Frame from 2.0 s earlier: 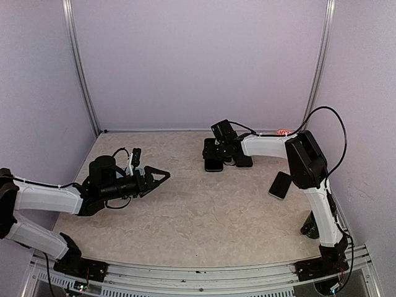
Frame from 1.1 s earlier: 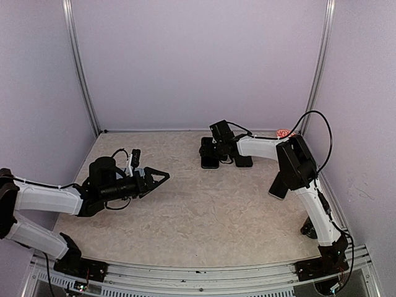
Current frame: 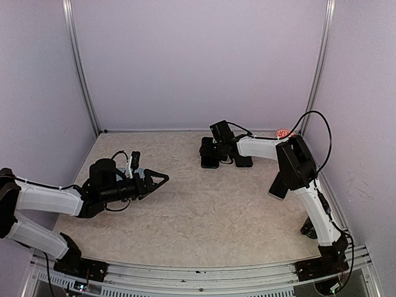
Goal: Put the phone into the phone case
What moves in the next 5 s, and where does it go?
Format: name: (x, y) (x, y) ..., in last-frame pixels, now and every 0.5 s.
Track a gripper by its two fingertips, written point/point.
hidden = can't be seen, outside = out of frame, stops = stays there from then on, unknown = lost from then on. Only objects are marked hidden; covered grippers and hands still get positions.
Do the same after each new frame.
robot's left gripper: (157, 185)/(167, 177) (156, 186)/(167, 178) (155, 187)/(166, 179) (155, 187)/(165, 179) (156, 187)/(166, 179) (156, 186)/(166, 178) (155, 186)/(165, 178) (151, 186)/(163, 177) (145, 179)/(158, 170) (148, 180)/(161, 172) (151, 181)/(164, 173)
robot's right gripper: (202, 151)/(217, 154) (202, 150)/(217, 154) (201, 148)/(219, 153) (207, 155)/(227, 158) (215, 161)/(225, 161) (216, 163)/(225, 162) (214, 164)/(226, 162) (221, 164)/(243, 160) (241, 170)/(264, 168) (264, 175)/(287, 180) (275, 175)/(295, 184)

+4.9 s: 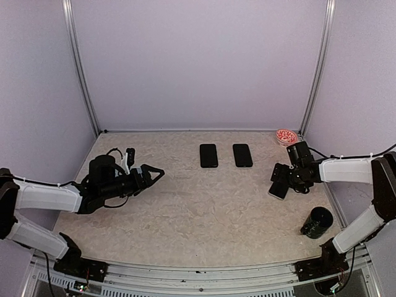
black phone with silver edge: (280, 185) (280, 185) (280, 185) (277, 189) (268, 197) (261, 205) (244, 211) (211, 216) (204, 218) stops
robot's left gripper: (151, 181)/(163, 172) (152, 182)/(164, 174) (153, 183)/(165, 175) (154, 184)/(167, 176) (155, 185)/(167, 177) (157, 182)/(169, 174) (159, 180)/(172, 172) (160, 181)/(172, 172) (159, 180)/(172, 172) (157, 182)/(169, 174) (153, 183)/(165, 174)
robot's right gripper: (273, 175)/(294, 184) (278, 171)/(297, 179) (273, 166)/(292, 172) (269, 171)/(287, 177) (260, 182)/(279, 185) (258, 194)/(278, 196) (244, 209)/(264, 209) (209, 214)/(229, 211) (214, 223)/(230, 208) (210, 221)/(215, 198) (206, 233)/(204, 210)

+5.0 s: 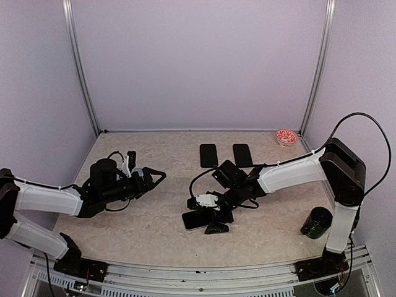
black phone with silver edge: (204, 218) (204, 218) (204, 218) (204, 217) (206, 207) (205, 200) (203, 200) (201, 200) (201, 200) (201, 199) (198, 193)
robot's left gripper: (152, 183)/(165, 175) (151, 185)/(164, 176) (151, 184)/(163, 175) (151, 185)/(163, 176) (161, 191)/(173, 184) (178, 196)/(188, 190) (186, 196)/(193, 191) (190, 198)/(193, 196) (191, 198)/(192, 197) (191, 197)/(192, 196) (189, 193)/(190, 192)
robot's right gripper: (206, 233)/(203, 210) (201, 233)/(197, 210) (200, 229)/(197, 208) (199, 225)/(197, 209) (199, 215)/(199, 197) (196, 209)/(199, 190) (194, 208)/(197, 189) (192, 209)/(195, 189) (192, 209)/(195, 189) (192, 208)/(196, 186) (193, 193)/(202, 165)

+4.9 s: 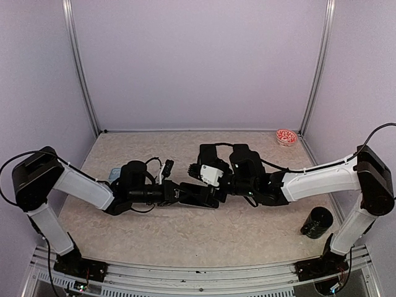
black phone with silver edge: (199, 195) (195, 185) (190, 177) (191, 174) (194, 174) (198, 176) (199, 177) (200, 180) (211, 174) (221, 171) (225, 173)
robot's left gripper: (190, 194)/(191, 194) (184, 184)/(184, 183) (178, 177)/(178, 177) (178, 171)/(178, 171) (184, 175)/(184, 175) (186, 177)/(187, 177) (188, 176)/(188, 176) (180, 170)/(185, 170) (148, 163)/(161, 156) (140, 170)/(159, 164) (138, 176)/(154, 174)
robot's right gripper: (192, 196)/(201, 167) (198, 179)/(213, 153) (218, 161)/(226, 152) (216, 162)/(218, 159) (207, 171)/(207, 170) (204, 182)/(202, 181) (203, 183)/(202, 183) (204, 185)/(204, 184) (214, 180)/(214, 179) (224, 175)/(224, 175) (226, 177)/(227, 177)

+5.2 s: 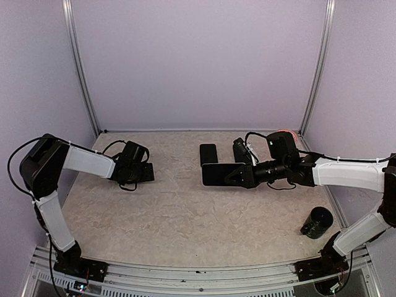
black phone with silver edge: (225, 174) (226, 175) (226, 175) (226, 175) (231, 171) (248, 151) (248, 159) (241, 171) (227, 181) (218, 187) (214, 188)
light blue phone case: hidden (126, 175) (127, 177) hidden (155, 187) (179, 198) (188, 200) stops
robot's left gripper: (137, 176)/(152, 173) (142, 174)/(149, 173) (143, 174)/(144, 174) (149, 175)/(149, 175) (175, 186)/(176, 186) (203, 197)/(203, 197) (205, 199)/(215, 197) (178, 174)/(198, 166) (163, 187)/(183, 180) (163, 186)/(182, 179) (160, 189)/(179, 182)
robot's right gripper: (226, 179)/(227, 179) (227, 180)/(227, 180) (227, 180)/(227, 179) (226, 179)/(227, 179) (231, 175)/(232, 174) (250, 155)/(250, 154) (248, 163)/(249, 163) (243, 172)/(243, 173) (225, 186)/(226, 187) (216, 192)/(217, 193) (212, 191)/(212, 191)

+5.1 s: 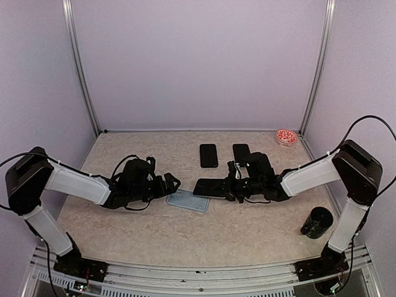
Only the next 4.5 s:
black phone with silver edge: (213, 188) (206, 191) (199, 195) (196, 197) (193, 197) (190, 196) (189, 196) stops
robot's left gripper: (160, 190)/(179, 183) (162, 191)/(180, 184) (164, 194)/(182, 187) (165, 195)/(183, 188) (169, 196)/(186, 189) (169, 196)/(186, 189) (169, 196)/(187, 188) (169, 196)/(186, 189) (168, 196)/(184, 189) (160, 196)/(176, 187)
robot's right gripper: (211, 191)/(212, 192) (205, 194)/(205, 194) (199, 199)/(199, 200) (196, 200)/(197, 201) (193, 200)/(194, 201) (191, 199)/(191, 200) (189, 199)/(190, 200) stops

